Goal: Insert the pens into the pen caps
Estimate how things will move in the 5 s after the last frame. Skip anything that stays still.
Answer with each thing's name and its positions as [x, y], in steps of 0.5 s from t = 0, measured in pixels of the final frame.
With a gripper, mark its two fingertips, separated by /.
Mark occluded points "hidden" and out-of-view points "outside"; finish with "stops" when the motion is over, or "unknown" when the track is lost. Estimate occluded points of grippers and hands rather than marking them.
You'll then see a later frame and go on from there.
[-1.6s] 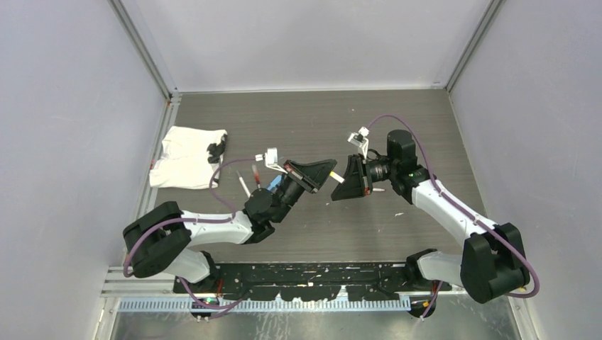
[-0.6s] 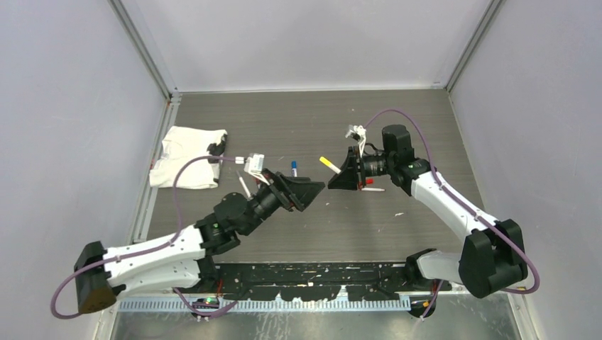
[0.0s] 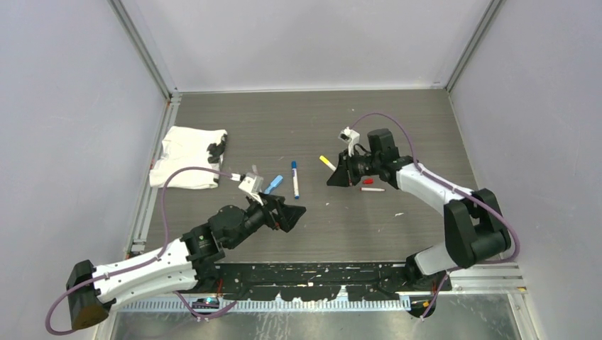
white pen with yellow cap: [332, 167] [327, 175] [322, 182] [318, 189] stops
robot's left gripper: [285, 197]/[305, 206] [273, 200]/[292, 206] [281, 201]/[299, 209] [288, 203]/[305, 212] [285, 202]/[300, 211] stops
robot's right gripper: [327, 183]/[329, 182] [317, 182]/[323, 182] [333, 170]/[339, 164] [365, 200]/[365, 188] [372, 199]/[372, 190] [375, 197]/[376, 189] [375, 198]/[376, 190] [374, 201]/[374, 191] [375, 196]/[375, 184] [374, 194]/[374, 185] [374, 189]/[373, 180]

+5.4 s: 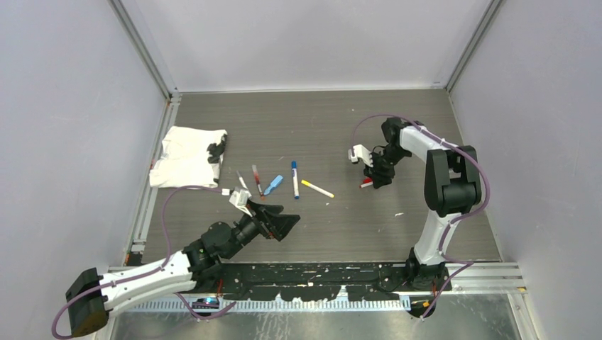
white pen with red tip: [372, 183] [371, 189] [371, 194] hidden hidden hidden hidden [320, 221] [310, 225] stops
robot's left gripper: [283, 207]/[299, 215] [284, 206]/[300, 214] [291, 211]/[305, 218] [315, 212]/[328, 212] [339, 213]/[349, 212] [350, 221]/[353, 220] [344, 225]/[345, 225] [323, 224]/[324, 226] [307, 230]/[308, 231] stops
robot's right gripper: [375, 187]/[374, 180] [376, 188]/[376, 185] [377, 195]/[377, 194] [364, 205]/[363, 204] [354, 212]/[353, 212] [352, 212]/[352, 211] [357, 219]/[349, 203] [365, 202]/[362, 186] [374, 192]/[369, 178] [373, 188]/[369, 176] [369, 185]/[368, 181]

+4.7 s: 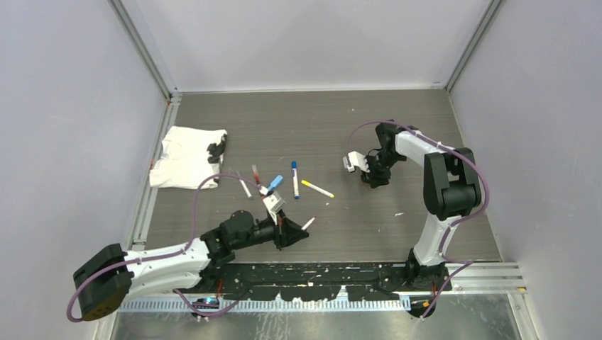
white pen with red tip: [307, 225] [316, 226] [325, 228] [330, 228] [330, 227] [328, 225] [328, 225] [328, 225] [328, 226] hidden hidden
robot's left gripper: [307, 231]/[308, 232] [308, 232]/[309, 234] [321, 235]/[322, 236] [335, 233]/[336, 234] stops
robot's right gripper: [371, 187]/[369, 178] [369, 185]/[368, 182] [359, 191]/[357, 187] [353, 211]/[351, 208] [351, 211]/[349, 208] [352, 213]/[349, 209] [351, 211]/[348, 207] [351, 211]/[348, 207] [350, 212]/[347, 209] [348, 215]/[345, 212] [347, 220]/[344, 217]

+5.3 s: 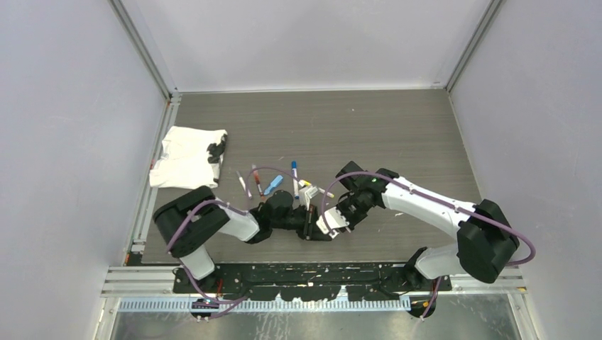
white pen with red tip: hidden hidden hidden hidden [307, 206] [296, 204] [280, 199] [276, 198] [283, 195] stops
red pen cap: hidden hidden hidden hidden [316, 198] [305, 195] [286, 189] [276, 191] hidden [285, 183] [285, 183]
robot's left gripper: [330, 235]/[331, 236] [328, 233]/[329, 233] [323, 231]/[324, 231] [320, 227]/[321, 227] [308, 214]/[309, 215] [298, 213]/[298, 215] [281, 204]/[283, 205] [276, 202]/[278, 202] [279, 186]/[291, 187] [261, 155]/[283, 161] [227, 130]/[251, 131]
robot's right gripper: [342, 224]/[340, 220] [340, 223]/[337, 220] [335, 223]/[333, 219] [331, 222]/[327, 214] [345, 208]/[338, 179] [350, 210]/[345, 183] [349, 203]/[348, 178] [347, 193]/[350, 171] [348, 191]/[352, 170] [375, 154]/[396, 141] [423, 89]/[457, 87]

